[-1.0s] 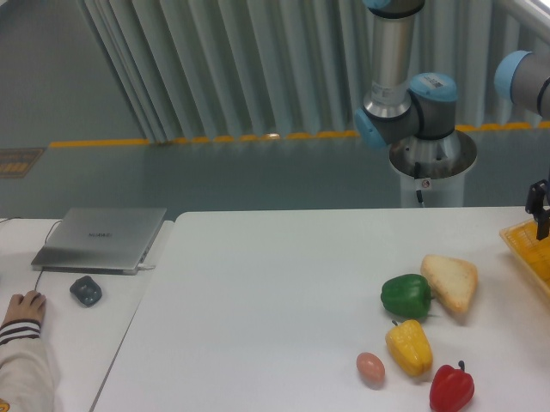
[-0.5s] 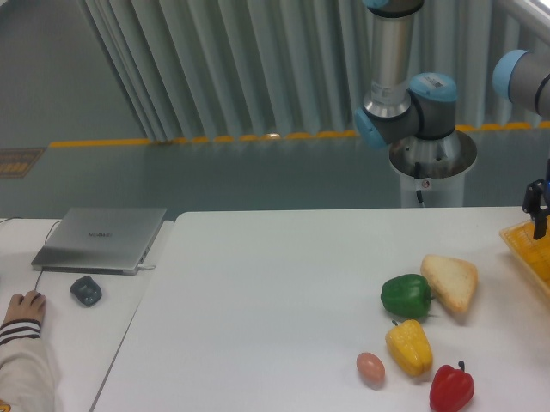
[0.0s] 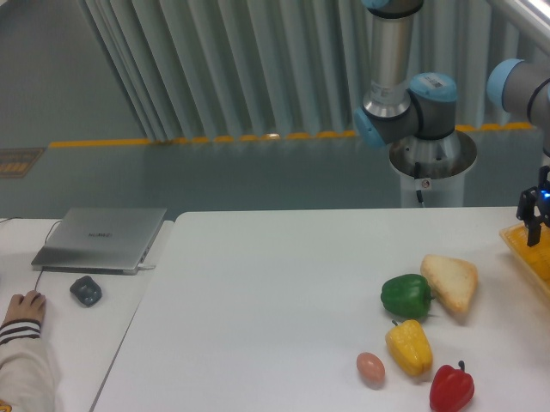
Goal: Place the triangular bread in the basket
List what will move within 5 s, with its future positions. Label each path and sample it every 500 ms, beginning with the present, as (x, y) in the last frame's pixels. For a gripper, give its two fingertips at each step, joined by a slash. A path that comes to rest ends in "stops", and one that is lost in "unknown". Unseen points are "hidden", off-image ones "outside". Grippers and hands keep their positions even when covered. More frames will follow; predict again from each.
triangular bread: (451, 282) (451, 282) (451, 282) (451, 282) (451, 282) (452, 282) (456, 283) (461, 277) (476, 265) (509, 254) hidden
gripper: outside/(534, 246) outside/(526, 249) (516, 295)/(472, 272) (497, 298)/(455, 275) (488, 304)/(446, 280) (481, 311)/(442, 287) (465, 299)/(459, 296) (466, 291)/(466, 291) (478, 278)/(478, 278) (515, 264)/(515, 264) outside

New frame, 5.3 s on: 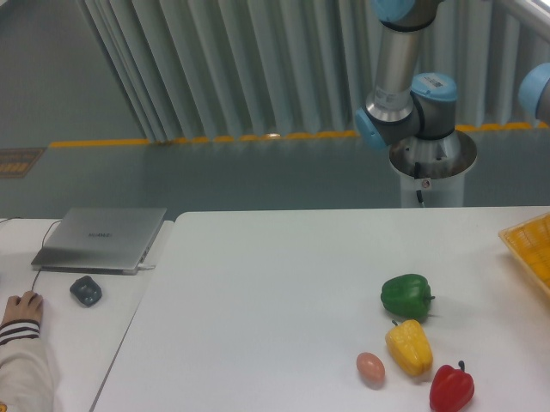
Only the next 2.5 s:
gripper: outside outside outside outside/(521, 251) (521, 295)/(488, 261) unknown

